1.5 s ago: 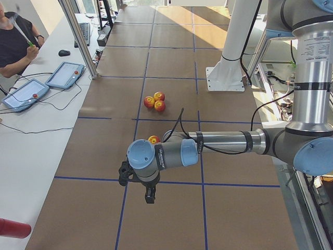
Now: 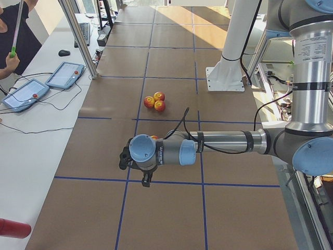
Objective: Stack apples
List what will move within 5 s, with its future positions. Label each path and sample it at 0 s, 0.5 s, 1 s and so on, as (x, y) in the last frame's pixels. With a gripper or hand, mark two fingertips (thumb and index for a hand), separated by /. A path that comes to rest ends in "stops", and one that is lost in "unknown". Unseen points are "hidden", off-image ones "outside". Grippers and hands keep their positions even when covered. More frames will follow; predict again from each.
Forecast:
red-yellow apple: (154, 142) (154, 142) (154, 142) (154, 142) (154, 142) (154, 142) (154, 142) (154, 141) (154, 139) (153, 137) (152, 132)
reacher tool with green handle: (19, 20) (21, 18) (23, 18) (28, 48) (33, 78) (38, 108) stops
hand on the left: (10, 54)/(17, 56) (8, 52)/(16, 52) (7, 50)/(15, 49) (19, 55)/(26, 55) (32, 59)/(38, 61) (44, 63)/(49, 67) (44, 64)/(50, 68) stops
robot's left gripper: (149, 180)/(153, 161) (149, 162)/(151, 145) (155, 152)/(154, 138) (157, 149)/(156, 135) (154, 146)/(154, 132) (153, 146)/(153, 133) (155, 148)/(154, 135) (156, 149)/(156, 136) (155, 148)/(155, 135) (155, 148)/(154, 136) (153, 139)/(154, 129)

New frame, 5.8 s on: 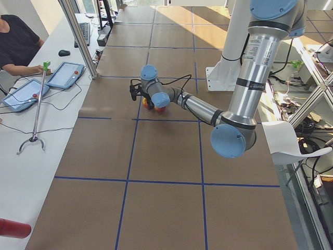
red-yellow apple: (148, 103) (151, 99) (154, 96) stops
robot's left gripper: (150, 108)/(148, 99) (154, 100)/(151, 92) (157, 100)/(154, 92) (158, 100)/(155, 92) (157, 101)/(154, 93) (157, 101)/(154, 93) (157, 100)/(154, 92) (157, 100)/(154, 93) (157, 101)/(154, 92) (157, 100)/(154, 90) (147, 100)/(146, 89)

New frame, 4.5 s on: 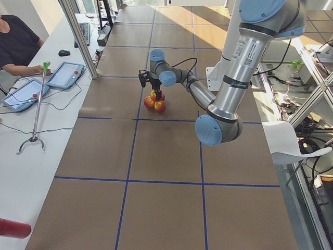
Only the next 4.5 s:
robot's left gripper: (157, 100)/(154, 90) (147, 99)/(146, 89) (139, 121)/(143, 109) (135, 161)/(142, 145) (138, 196)/(145, 176) (150, 199)/(155, 179) (153, 201)/(158, 181) (154, 202)/(159, 182) (155, 204)/(160, 183) (155, 208)/(160, 186)

